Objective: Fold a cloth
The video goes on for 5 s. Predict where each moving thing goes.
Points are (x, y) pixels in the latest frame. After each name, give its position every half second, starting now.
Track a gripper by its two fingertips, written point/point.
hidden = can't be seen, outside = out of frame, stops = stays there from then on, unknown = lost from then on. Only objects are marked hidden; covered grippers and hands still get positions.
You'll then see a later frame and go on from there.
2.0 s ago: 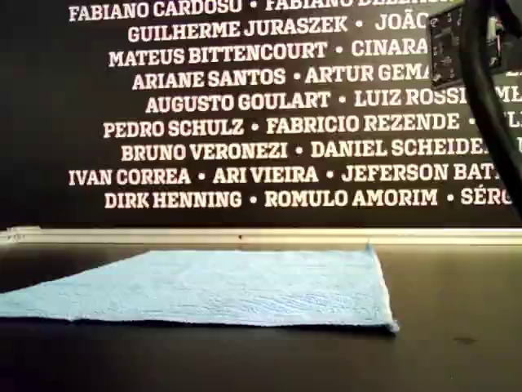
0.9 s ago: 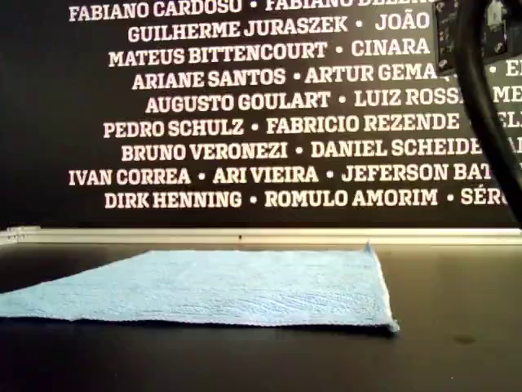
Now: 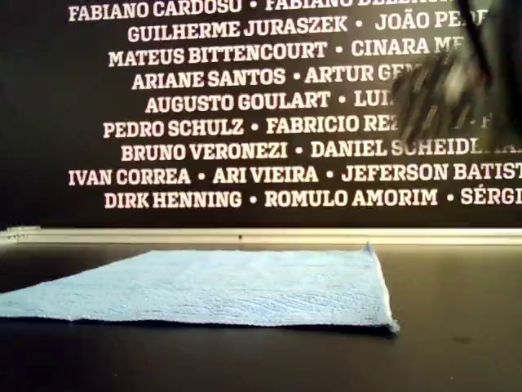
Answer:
light blue cloth: (223, 290) (223, 290) (223, 290) (223, 290) (223, 289) (221, 287) (221, 287) (221, 288) (219, 288) (216, 287) (202, 282)
left gripper: outside outside outside outside outside (29, 266)/(0, 305) (28, 269)/(0, 306) (18, 285)/(0, 307) (2, 305)/(0, 310) outside outside
right gripper: outside (455, 264)/(475, 307) (424, 286)/(445, 331) (392, 302)/(413, 347) (362, 295)/(380, 334) (353, 287)/(371, 324) (354, 287)/(372, 323) (358, 296)/(373, 324) (365, 318)/(372, 324) (369, 322)/(376, 328) (375, 271)/(383, 275)

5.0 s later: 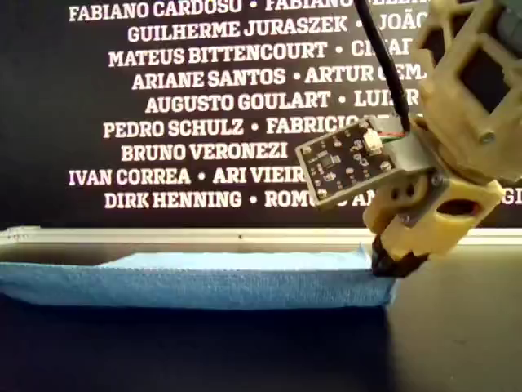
light blue cloth: (202, 282) (210, 264) (206, 261) (216, 257) (226, 254) (228, 257) (224, 262) stops
left gripper: outside (59, 247)/(54, 254) (92, 226)/(87, 231) (118, 221)/(113, 225) (135, 219)/(130, 223) (142, 219)/(137, 227) (145, 217)/(140, 233) (144, 204)/(134, 227) (38, 13)/(20, 29) outside outside
right gripper: (375, 271)/(383, 275) (363, 219)/(370, 222) (343, 222)/(349, 225) (338, 213)/(344, 215) (348, 214)/(354, 217) (357, 216)/(363, 221) (358, 213)/(363, 221) (362, 193)/(369, 203) (404, 3)/(412, 8) outside outside

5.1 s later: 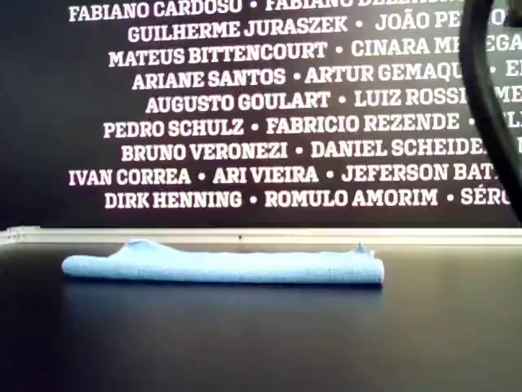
left gripper: outside outside outside outside outside (18, 263)/(0, 279) (47, 254)/(30, 279) (75, 244)/(60, 279) (93, 238)/(80, 278) (91, 248)/(80, 279) (82, 274)/(77, 280)
right gripper: outside outside (453, 150)/(457, 159) (448, 188)/(454, 198) (425, 231)/(432, 248) (390, 263)/(400, 289) (378, 260)/(389, 288) (367, 258)/(378, 287) (358, 254)/(370, 286) (358, 259)/(366, 284) (361, 278)/(367, 285)

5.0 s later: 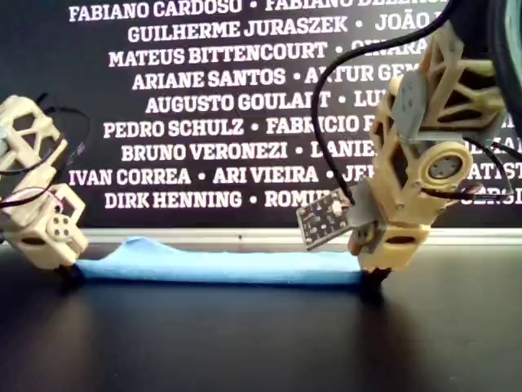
light blue cloth: (222, 265) (214, 264) (207, 262) (214, 261) (200, 276) (216, 294) stops
left gripper: (82, 274)/(77, 280) (68, 270)/(63, 277) (54, 267)/(48, 273) (34, 270)/(28, 276) (2, 278)/(0, 283) outside outside outside outside outside outside
right gripper: (361, 278)/(367, 285) (361, 270)/(367, 275) (361, 261)/(368, 265) (369, 238)/(377, 243) (384, 274)/(391, 278) (412, 313)/(422, 318) (406, 299)/(420, 318) (410, 231)/(422, 245) (414, 163)/(424, 173) (419, 155)/(427, 163) (417, 224)/(430, 247)

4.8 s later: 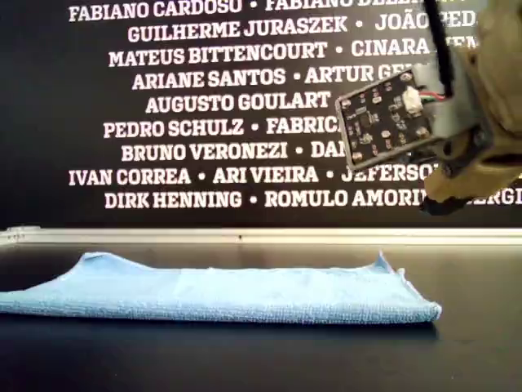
light blue cloth: (216, 294) (216, 294) (216, 294) (216, 294) (216, 294) (221, 284) (207, 276) (172, 274) (150, 277) (127, 279) (121, 285)
right gripper: (422, 206)/(431, 213) (410, 252)/(430, 298) (409, 272)/(425, 305) (408, 292)/(419, 312) (407, 313)/(414, 319) (395, 262)/(403, 267) (333, 206)/(342, 212) (216, 177)/(226, 184) (129, 197)/(138, 204) (42, 218)/(51, 225) (29, 246)/(40, 252)

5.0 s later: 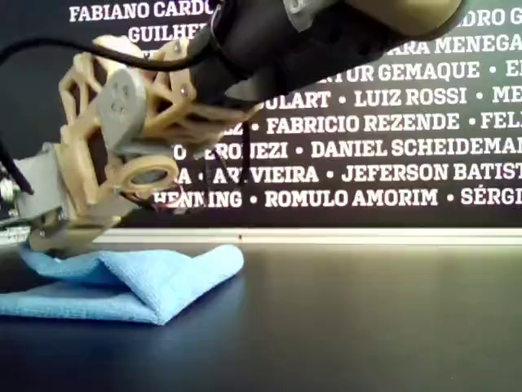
right gripper: (29, 246)/(40, 252) (41, 241)/(52, 256) outside outside outside outside outside outside outside outside outside

